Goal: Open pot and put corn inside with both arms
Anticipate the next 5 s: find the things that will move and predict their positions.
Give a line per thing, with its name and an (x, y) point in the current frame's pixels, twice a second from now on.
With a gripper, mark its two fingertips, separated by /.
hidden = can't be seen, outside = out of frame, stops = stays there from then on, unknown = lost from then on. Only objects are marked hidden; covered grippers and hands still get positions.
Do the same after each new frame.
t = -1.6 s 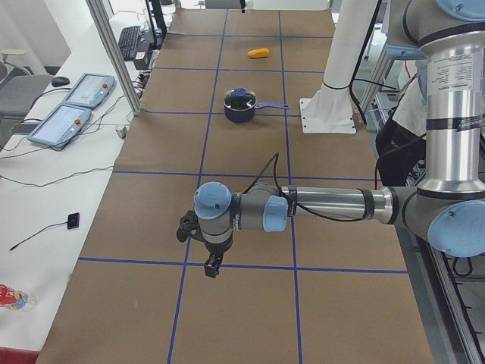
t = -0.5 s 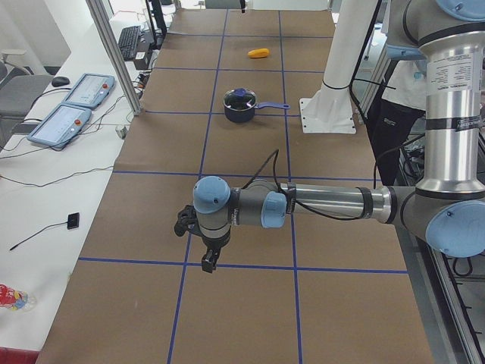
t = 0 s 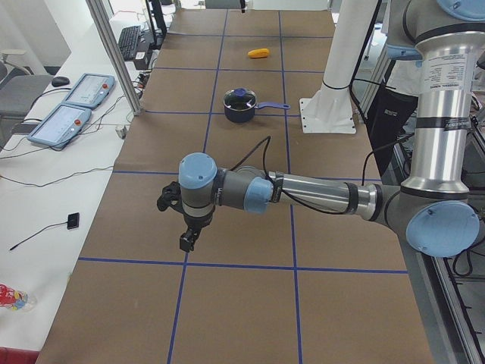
robot's left gripper: (189, 247)/(204, 224) (171, 230)/(191, 210) (167, 200)/(183, 181) (191, 159)/(198, 141) (216, 126)/(218, 111) (232, 106)/(232, 93) (239, 95)/(237, 83) (241, 98)/(238, 87) (241, 101)/(238, 90) stops
robot's right gripper: (244, 16)/(243, 8) (239, 14)/(237, 7) (234, 13)/(230, 5) stops

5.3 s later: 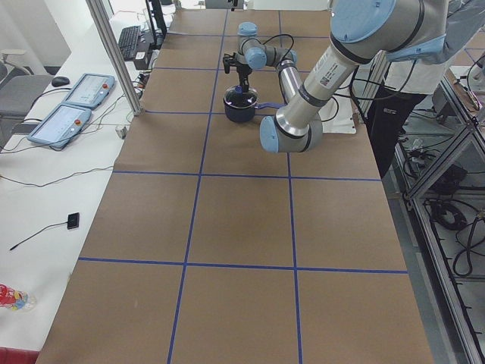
glass lid with blue knob: (240, 96) (234, 113) (228, 131) (224, 152) (224, 181) (224, 211) (226, 210) stops
robot's left gripper: (243, 97)/(242, 90) (248, 94)/(248, 86) (237, 116)/(239, 108) (219, 161)/(225, 151) (219, 207)/(227, 196) (222, 217)/(229, 206) (226, 210)/(232, 198) (227, 208)/(234, 197) (224, 209)/(234, 193) (220, 208)/(230, 190) (191, 222)/(205, 204)
robot's right gripper: (233, 14)/(230, 6) (233, 14)/(230, 6) (233, 14)/(230, 6) (234, 14)/(230, 6) (234, 14)/(231, 6) (234, 14)/(231, 6) (234, 14)/(231, 6) (234, 14)/(231, 6) (234, 14)/(231, 7) (233, 16)/(231, 9) (234, 27)/(233, 20)

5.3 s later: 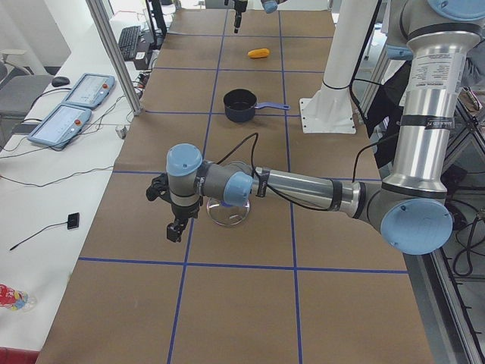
yellow corn cob: (258, 53) (258, 53) (258, 53) (256, 54) (248, 55) (239, 57) (231, 61) (234, 78) (237, 94) (239, 100) (240, 106)
robot's left gripper: (178, 240)/(194, 219) (182, 262)/(195, 236) (182, 260)/(195, 234) (181, 259)/(194, 233) (181, 259)/(194, 233) (185, 262)/(197, 235) (200, 266)/(208, 239) stops
robot's right gripper: (237, 35)/(236, 29) (252, 49)/(250, 42) (262, 55)/(259, 48) (263, 59)/(260, 53) (262, 59)/(260, 56) (252, 59)/(250, 56) (234, 66)/(233, 63) (235, 84)/(235, 80) (239, 100)/(239, 95) (236, 103)/(237, 93) (224, 85)/(225, 76)

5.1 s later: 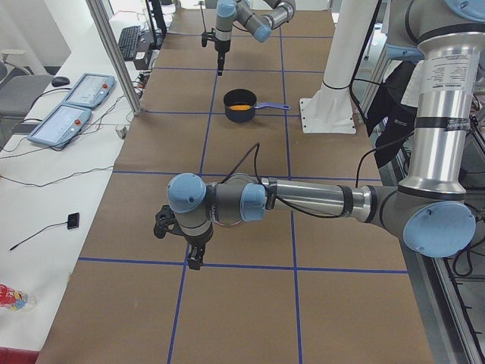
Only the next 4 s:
robot's left gripper: (200, 264)/(208, 236) (202, 262)/(210, 235) (202, 261)/(210, 234) (202, 262)/(210, 234) (206, 266)/(213, 238) (210, 270)/(218, 242) (212, 272)/(220, 244) (213, 273)/(221, 245) (216, 274)/(223, 246)
robot's right gripper: (220, 76)/(221, 67) (214, 41)/(211, 33) (230, 16)/(227, 10) (245, 5)/outside stops

